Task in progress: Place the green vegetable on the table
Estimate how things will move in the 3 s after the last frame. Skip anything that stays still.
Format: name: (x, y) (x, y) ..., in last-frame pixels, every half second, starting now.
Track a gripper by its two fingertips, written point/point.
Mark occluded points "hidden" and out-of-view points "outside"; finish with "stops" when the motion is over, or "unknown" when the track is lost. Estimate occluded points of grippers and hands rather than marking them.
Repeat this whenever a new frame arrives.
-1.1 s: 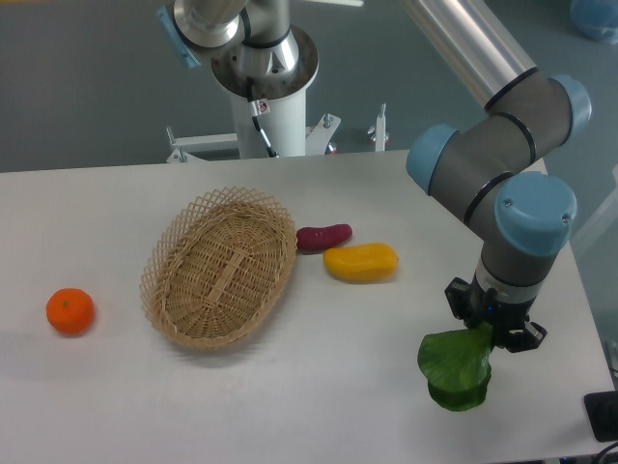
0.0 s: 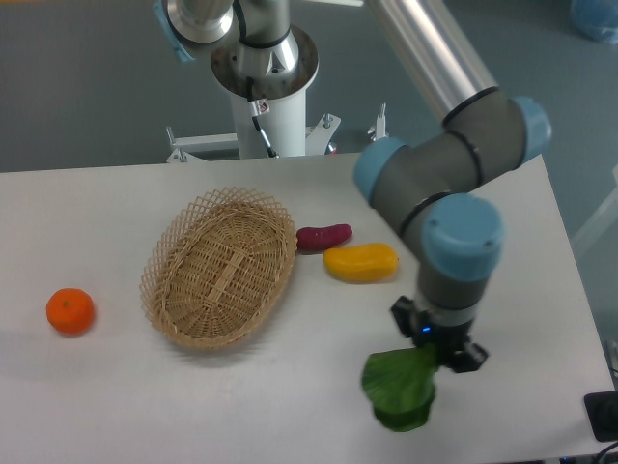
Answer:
green bok choy: (411, 378) (325, 391) (252, 393) (229, 405) (219, 412) stops
gripper: (438, 365)/(427, 357) (342, 381)/(333, 373) (284, 385)/(276, 375) (262, 401)/(244, 373) (262, 413)/(231, 367) (322, 414)/(282, 370) (426, 408)/(376, 367)

